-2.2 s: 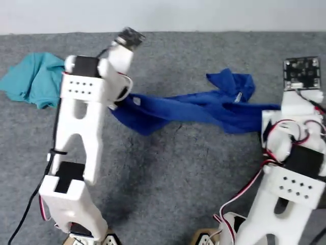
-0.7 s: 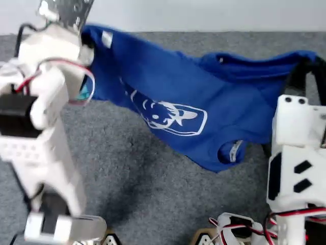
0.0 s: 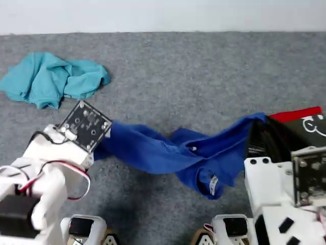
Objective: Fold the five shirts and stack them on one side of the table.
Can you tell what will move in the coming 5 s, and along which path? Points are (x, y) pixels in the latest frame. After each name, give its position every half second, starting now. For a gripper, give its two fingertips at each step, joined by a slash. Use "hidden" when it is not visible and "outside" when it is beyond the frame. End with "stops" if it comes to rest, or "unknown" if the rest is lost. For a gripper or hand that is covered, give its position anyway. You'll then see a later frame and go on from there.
blue printed T-shirt: (184, 151) (174, 119) (174, 117) (173, 115) (172, 113) (169, 105) (172, 103) (173, 100) (176, 99) (174, 90) (166, 96)
left gripper: (92, 129)/(97, 132) (91, 77)/(97, 80) (85, 72)/(91, 75) (79, 67)/(85, 69) (73, 61)/(79, 63) (99, 50)/(104, 52) (108, 43)/(113, 45) (112, 28)/(116, 30) (110, 28)/(115, 30) (82, 7)/(89, 11) (30, 9)/(43, 15)
right gripper: (257, 120)/(265, 118) (247, 69)/(255, 67) (255, 58)/(263, 57) (263, 47)/(271, 46) (271, 36)/(279, 36) (250, 24)/(255, 23) (245, 32)/(250, 32) (248, 35)/(253, 34) (257, 37)/(263, 36) (279, 43)/(288, 42) (324, 89)/(325, 90)

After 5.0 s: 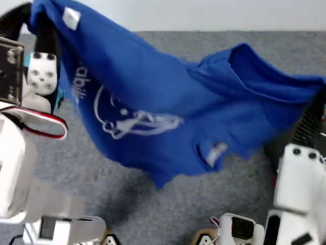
blue printed T-shirt: (166, 96) (205, 143) (211, 150) (204, 137) (187, 152) (194, 135) (190, 124) (180, 116) (174, 116) (173, 125) (174, 136)
left gripper: (30, 9)/(43, 15) (67, 97)/(74, 102) (86, 132)/(92, 136) (55, 108)/(65, 114) (37, 118)/(48, 124) (63, 112)/(70, 116) (80, 97)/(85, 99) (90, 75)/(95, 77) (95, 72)/(99, 74) (94, 86)/(98, 88) (93, 104)/(97, 106)
right gripper: (324, 89)/(325, 90) (325, 103)/(325, 105) (325, 94)/(325, 95) (325, 104)/(325, 106) (325, 115)/(325, 117) (321, 75)/(325, 76) (303, 48)/(309, 48) (275, 29)/(282, 29) (248, 33)/(254, 32) (236, 60)/(242, 59) (237, 93)/(242, 92)

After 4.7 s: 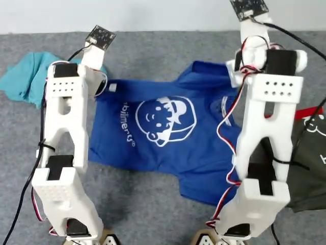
blue printed T-shirt: (173, 130) (174, 141) (173, 148) (173, 151) (172, 152) (172, 153) (172, 153) (172, 153) (172, 153) (174, 152) (176, 152)
left gripper: (93, 92)/(97, 94) (93, 109)/(97, 111) (93, 127)/(97, 129) (92, 138)/(95, 141) (90, 141)/(93, 144) (93, 140)/(97, 142) (94, 132)/(98, 135) (94, 130)/(97, 132) (94, 127)/(98, 129) (95, 131)/(98, 134) (96, 137)/(99, 140)
right gripper: (236, 72)/(241, 71) (237, 114)/(241, 112) (235, 151)/(239, 149) (233, 169)/(237, 166) (231, 174)/(238, 171) (231, 173)/(241, 167) (231, 156)/(245, 150) (223, 150)/(237, 145) (223, 151)/(231, 148) (230, 148)/(234, 146) (239, 142)/(243, 141)

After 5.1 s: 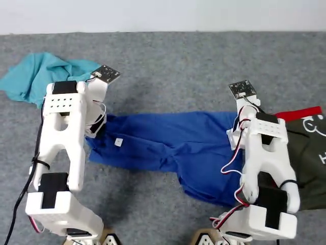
left gripper: (96, 137)/(99, 140) (98, 145)/(102, 148) (99, 150)/(103, 152) (102, 149)/(109, 154) (105, 149)/(116, 155) (104, 149)/(115, 156) (104, 149)/(115, 156) (103, 150)/(114, 156) (105, 148)/(113, 152) (108, 145)/(113, 148) (107, 146)/(112, 150)
right gripper: (241, 141)/(245, 140) (243, 142)/(251, 140) (236, 157)/(247, 153) (222, 182)/(234, 175) (217, 189)/(228, 182) (213, 193)/(223, 185) (213, 189)/(220, 184) (213, 185)/(217, 182) (217, 183)/(221, 180) (222, 180)/(226, 177) (215, 181)/(224, 176)

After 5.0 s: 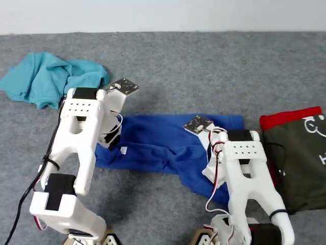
blue printed T-shirt: (177, 152) (177, 152) (177, 152) (176, 152) (176, 152) (176, 151) (175, 148) (174, 146) (177, 147) (183, 159) (185, 159)
left gripper: (107, 146)/(112, 150) (104, 149)/(115, 156) (106, 153)/(111, 157) (101, 148)/(105, 150) (100, 146)/(104, 149) (100, 146)/(104, 149) (100, 146)/(104, 149) (101, 146)/(104, 149) (102, 149)/(106, 151) stops
right gripper: (215, 181)/(224, 176) (215, 181)/(224, 176) (215, 181)/(224, 176) (217, 185)/(226, 178) (217, 188)/(224, 182) (218, 184)/(222, 181) (222, 174)/(226, 170) (229, 164)/(233, 161) (243, 157)/(247, 154) (234, 169)/(244, 162) (217, 194)/(225, 184)

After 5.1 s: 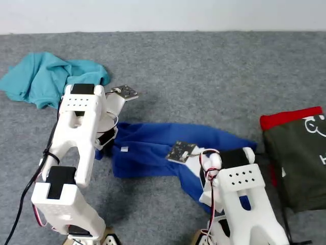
blue printed T-shirt: (185, 159) (185, 159) (185, 159) (186, 159) (187, 160) (188, 160) (188, 160) (187, 159) (187, 159) (188, 153) (190, 139)
left gripper: (102, 150)/(106, 153) (102, 150)/(106, 153) (102, 150)/(106, 153) (102, 150)/(106, 153) (102, 150)/(106, 153) (102, 150)/(106, 153) (102, 152)/(106, 155) (102, 154)/(105, 157) (102, 154)/(105, 157) (99, 144)/(103, 146) (91, 118)/(95, 121)
right gripper: (214, 199)/(222, 188) (214, 205)/(220, 193) (211, 194)/(216, 188) (214, 188)/(219, 181) (216, 181)/(222, 174) (219, 175)/(226, 166) (207, 187)/(212, 177) (195, 200)/(199, 188) (202, 189)/(204, 185) (213, 161)/(217, 158) (242, 109)/(248, 107)

